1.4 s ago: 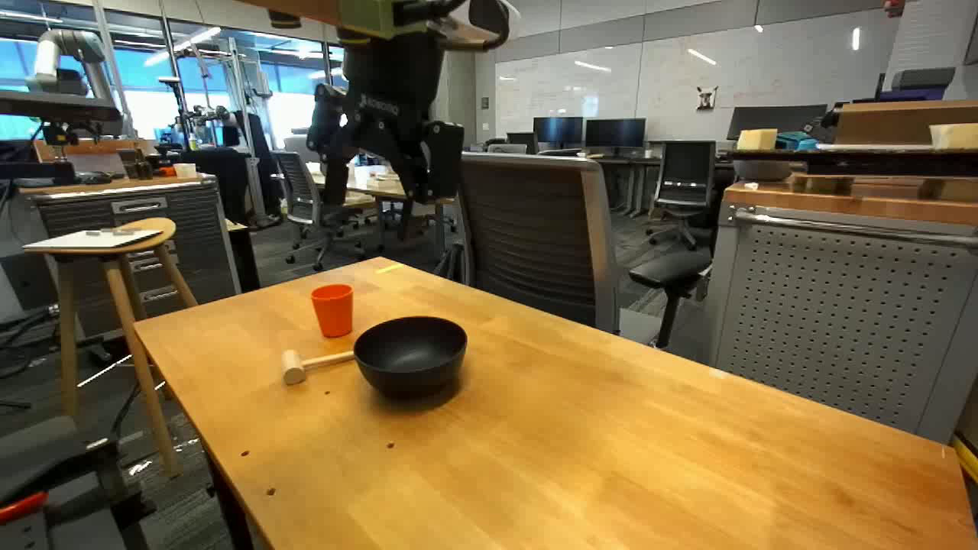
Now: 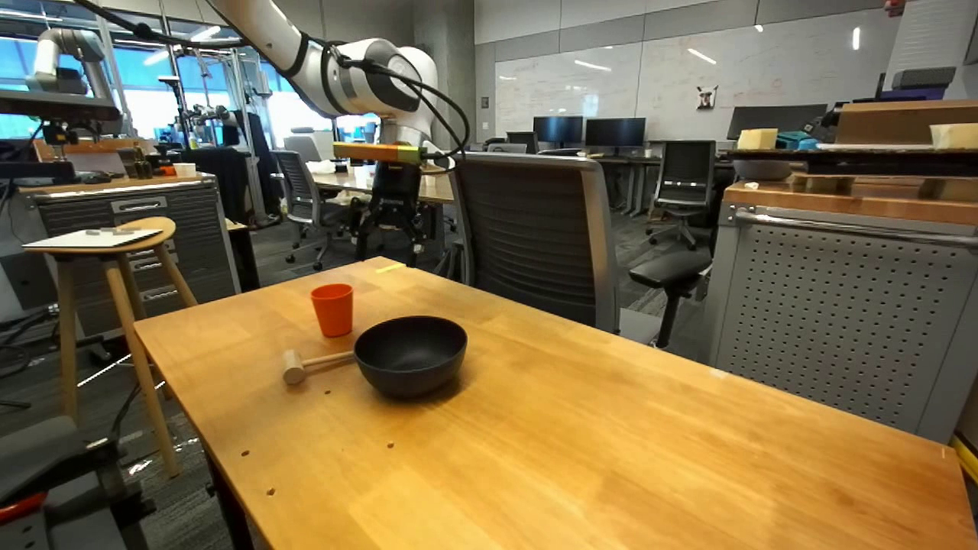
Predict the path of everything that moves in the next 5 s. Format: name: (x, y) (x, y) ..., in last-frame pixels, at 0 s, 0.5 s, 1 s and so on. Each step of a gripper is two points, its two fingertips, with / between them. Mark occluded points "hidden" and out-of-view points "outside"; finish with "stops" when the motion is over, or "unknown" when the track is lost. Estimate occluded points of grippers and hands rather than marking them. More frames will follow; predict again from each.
orange plastic cup: (333, 310) (333, 310) (333, 310) (333, 310) (335, 309) (348, 301) (384, 269) (419, 266) (402, 308) (400, 331) (403, 344)
gripper: (411, 269)/(363, 263) (394, 275)/(352, 266) (388, 294)/(349, 283) (371, 306)/(336, 294) (357, 307)/(345, 303) (358, 305)/(356, 304) (401, 261)/(399, 261) (436, 261)/(434, 261) (418, 309)/(416, 308) (416, 333)/(410, 329) (456, 311)/(425, 297)

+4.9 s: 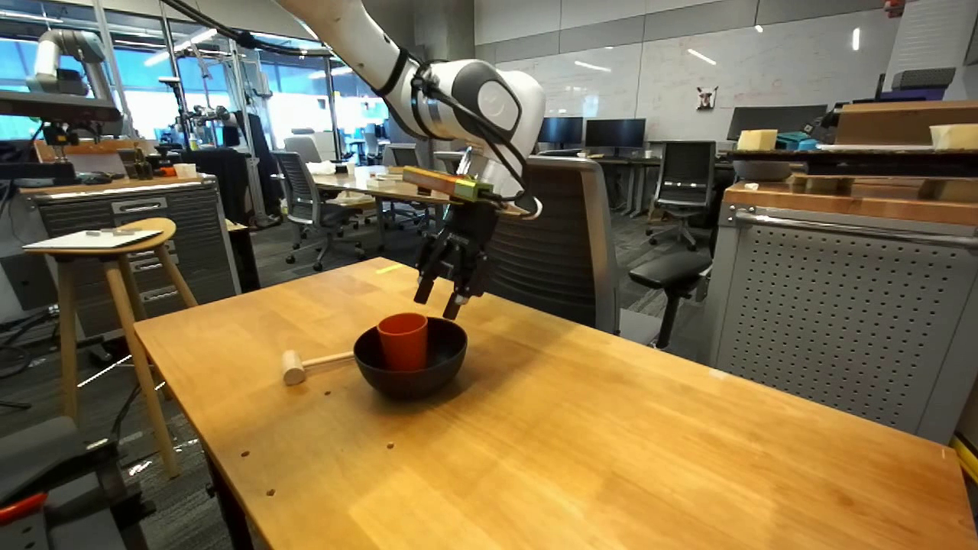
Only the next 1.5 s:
gripper: (448, 321)/(421, 307) (482, 220)/(435, 222) (435, 158)/(396, 169) unknown

